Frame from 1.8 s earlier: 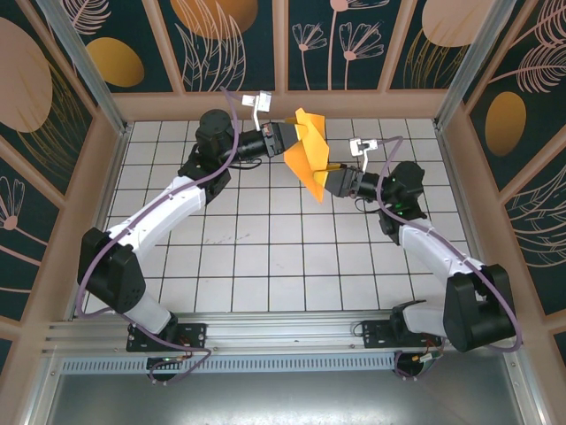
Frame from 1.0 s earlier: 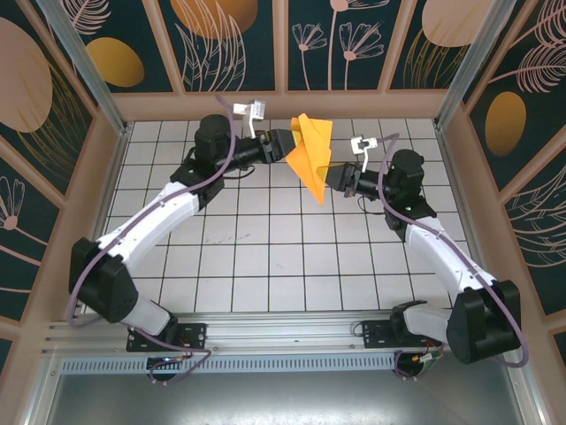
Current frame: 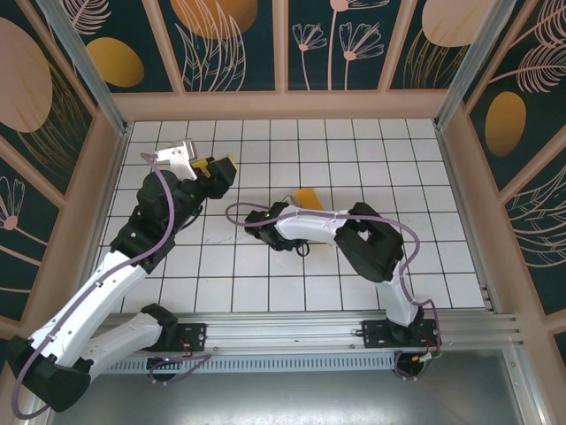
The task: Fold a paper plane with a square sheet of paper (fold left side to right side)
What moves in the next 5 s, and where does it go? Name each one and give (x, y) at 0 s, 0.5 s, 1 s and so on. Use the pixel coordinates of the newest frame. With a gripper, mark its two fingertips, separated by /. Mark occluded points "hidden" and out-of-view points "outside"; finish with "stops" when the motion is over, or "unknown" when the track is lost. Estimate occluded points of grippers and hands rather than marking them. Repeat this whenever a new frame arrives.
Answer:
orange paper sheet: (310, 215) (309, 219) (307, 222) (305, 226) (303, 226) (301, 227) (298, 230) stops
robot's left gripper: (214, 159)/(231, 157) (217, 162)/(234, 160) (222, 169)/(240, 164) (264, 211)/(280, 204) (292, 215)/(298, 212) (288, 212)/(288, 212) (292, 217)/(292, 217) (292, 219)/(292, 219) (291, 222)/(292, 222) (277, 215)/(290, 217) (288, 232)/(305, 241)
robot's right gripper: (315, 222)/(317, 221) (304, 238)/(312, 230) (291, 233)/(317, 220) (335, 200)/(361, 206) (338, 203)/(358, 211) (325, 211)/(338, 214) (312, 215)/(318, 216) (308, 216)/(310, 216) (311, 218)/(313, 218) (313, 217)/(314, 217) (309, 214)/(309, 214)

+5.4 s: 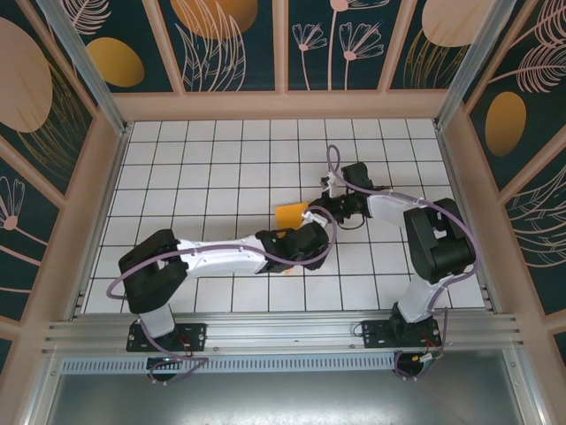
robot's left gripper: (301, 239)/(320, 250) (289, 245)/(306, 253) (294, 249)/(298, 251) (296, 250)/(297, 251) (292, 242)/(293, 242) (295, 241)/(295, 241) (294, 245)/(295, 245) (292, 247)/(292, 247) (288, 248)/(288, 248) stops
robot's right gripper: (306, 215)/(306, 215) (305, 217)/(305, 217) (304, 217)/(305, 217) (307, 201)/(317, 204) (327, 201)/(341, 206) (323, 211)/(336, 215) (316, 220)/(329, 224) (308, 224)/(320, 227) (298, 231)/(310, 234) (297, 231)/(306, 234) (291, 231)/(299, 234)

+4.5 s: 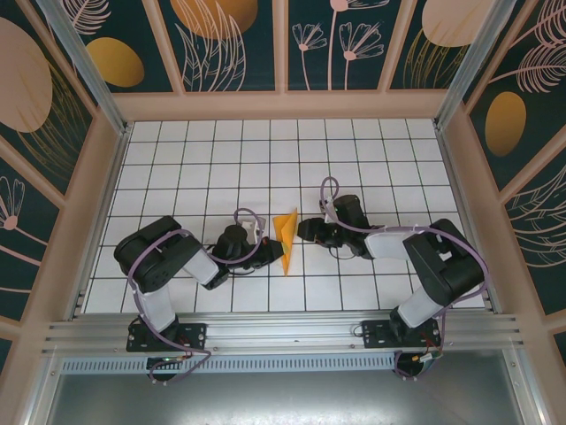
robot's right gripper: (297, 231)/(306, 234) (291, 231)/(300, 234) (288, 229)/(296, 232) (288, 228)/(296, 232) (288, 226)/(297, 231) (289, 207)/(302, 214) (288, 212)/(301, 218) (284, 209)/(293, 213) (281, 216)/(288, 219) (283, 218)/(290, 221) (284, 220)/(291, 222)

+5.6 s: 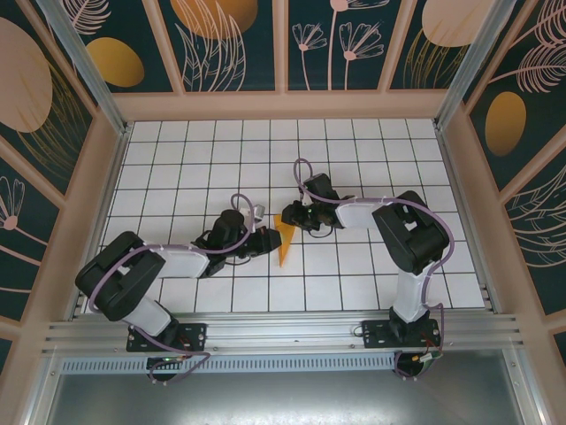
robot's left gripper: (283, 239)/(285, 239) (287, 250)/(289, 250) (288, 255)/(290, 255) stops
robot's right gripper: (284, 220)/(291, 222) (284, 220)/(291, 222) (284, 220)/(291, 222) (287, 220)/(294, 222) (287, 227)/(290, 228) (286, 229)/(289, 230) (288, 224)/(291, 225) (293, 210)/(296, 211) (301, 202)/(304, 202) (286, 228)/(289, 229) (286, 232)/(288, 233)

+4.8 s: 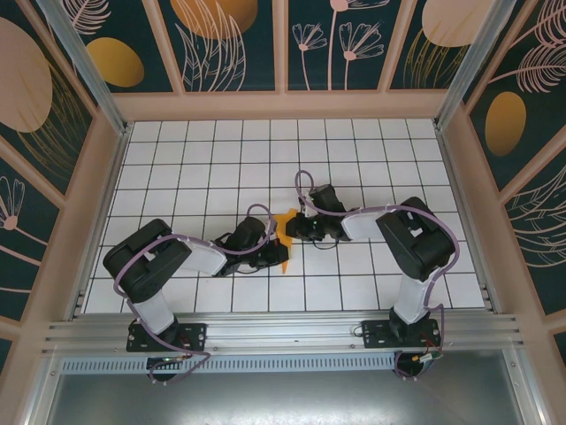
robot's left gripper: (288, 255)/(289, 255) (285, 253)/(288, 252) (289, 255)/(292, 254) (289, 261)/(293, 260) (288, 263)/(291, 262) (288, 266)/(291, 265) (288, 269)/(291, 268) (286, 272)/(288, 271) (287, 254)/(290, 253) (286, 258)/(288, 258) (287, 258)/(289, 258)

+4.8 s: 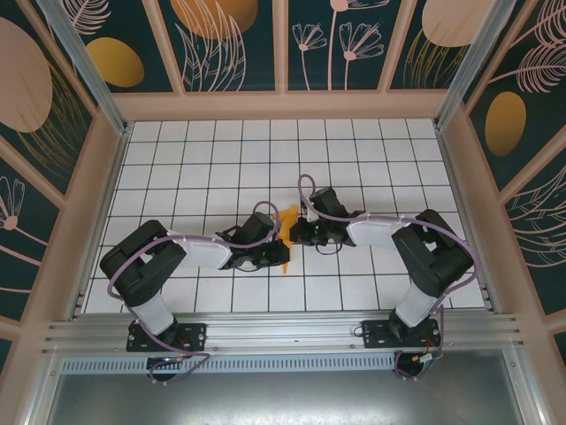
robot's right gripper: (290, 237)/(291, 237) (288, 244)/(288, 244) (293, 229)/(293, 229) (298, 212)/(298, 212) (301, 206)/(301, 206) (291, 214)/(291, 214) (290, 212)/(291, 212) (294, 209)/(294, 209) (287, 226)/(287, 226) (285, 219)/(285, 219) (292, 210)/(292, 210)

